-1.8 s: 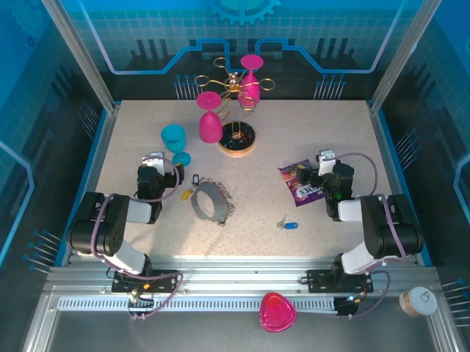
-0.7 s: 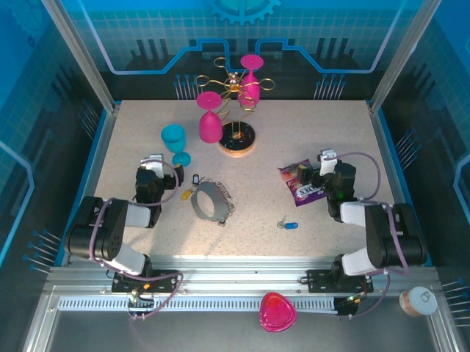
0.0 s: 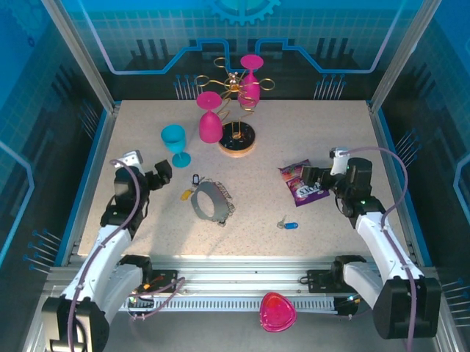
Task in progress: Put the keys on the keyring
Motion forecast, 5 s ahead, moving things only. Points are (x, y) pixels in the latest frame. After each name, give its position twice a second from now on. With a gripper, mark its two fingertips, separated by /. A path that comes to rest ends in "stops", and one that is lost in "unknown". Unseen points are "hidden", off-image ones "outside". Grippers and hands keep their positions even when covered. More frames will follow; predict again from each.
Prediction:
robot's left gripper: (138, 171)/(163, 163) (176, 204)/(195, 192) (186, 226)/(200, 211) (207, 225)/(214, 213) (214, 225)/(218, 217) (212, 228)/(215, 223) (200, 228)/(205, 217) (172, 223)/(178, 210) (169, 225)/(174, 212) stops
robot's right gripper: (305, 168)/(328, 167) (262, 204)/(280, 197) (249, 210)/(265, 203) (252, 208)/(268, 202) (254, 208)/(270, 202) (253, 208)/(269, 203) (242, 217)/(251, 205) (230, 229)/(227, 214) (227, 225)/(224, 213) (227, 223)/(225, 216) (227, 224)/(226, 221)

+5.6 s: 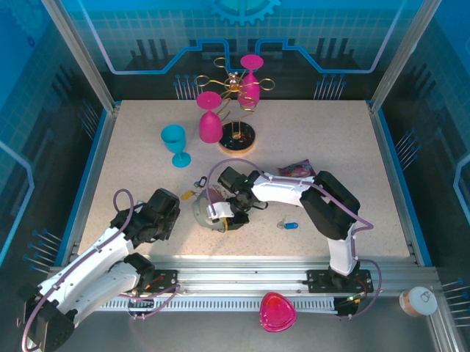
grey metal keyring plate with keys: (211, 208) (211, 208) (211, 208) (211, 208) (211, 208) (211, 207) (213, 207) (219, 208) (227, 208) stops
robot's left gripper: (168, 226)/(174, 213) (169, 223)/(176, 210) (170, 223)/(177, 210) (170, 223)/(177, 210) (170, 223)/(177, 210) (170, 223)/(177, 210) (170, 222)/(177, 210) (172, 206)/(183, 196) (197, 178)/(206, 182) (224, 201)/(226, 205) (229, 205)/(230, 210)
robot's right gripper: (228, 228)/(227, 224) (229, 211)/(231, 202) (237, 226)/(243, 224) (230, 228)/(236, 226) (227, 226)/(232, 225) (229, 226)/(231, 226) (230, 226)/(231, 225) (236, 218)/(237, 218) (241, 201)/(241, 201) (238, 202)/(238, 201) (236, 207)/(236, 206)

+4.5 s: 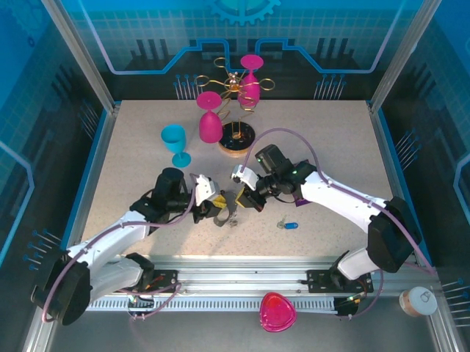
grey metal keyring plate with keys: (226, 208) (224, 209) (223, 210) (228, 215) (233, 218) (235, 218) (235, 220) stops
robot's left gripper: (225, 201)/(226, 205) (229, 205)/(230, 210) (230, 207)/(230, 212) (230, 210)/(230, 210) (236, 211)/(236, 211) (238, 208)/(238, 208) (238, 209)/(238, 209) (237, 209)/(238, 213) stops
robot's right gripper: (238, 202)/(238, 201) (236, 207)/(236, 206) (233, 209)/(233, 208) (231, 209)/(232, 205) (250, 214)/(253, 203) (242, 212)/(243, 204) (240, 211)/(241, 207) (241, 211)/(241, 211) (239, 210)/(239, 209) stops

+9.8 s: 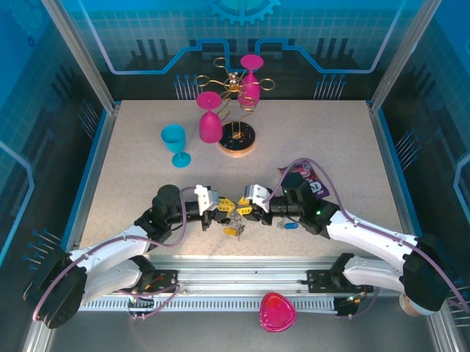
robot's right gripper: (239, 210)/(240, 204) (238, 208)/(238, 208) (237, 212)/(237, 211) (236, 212)/(236, 211) (238, 218)/(239, 203) (265, 196)/(273, 190) (281, 206)/(290, 204) (279, 223)/(288, 220) (277, 223)/(284, 221) (279, 227)/(287, 224) (280, 224)/(281, 223)

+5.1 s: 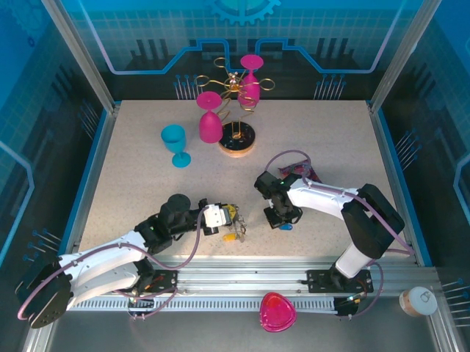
key with blue tag: (282, 225) (281, 226) (280, 226) (281, 225) (281, 225) (281, 226) (281, 226) (281, 226) (276, 222) (261, 215) (250, 218)
robot's right gripper: (280, 223)/(280, 223) (275, 225)/(283, 222) (276, 224)/(279, 223) (277, 223)/(278, 223) (275, 222)/(278, 221) (276, 222)/(279, 221) (276, 223)/(279, 222) (277, 223)/(279, 222) (278, 223)/(278, 222) (264, 209)/(265, 209) (251, 214)/(251, 214)

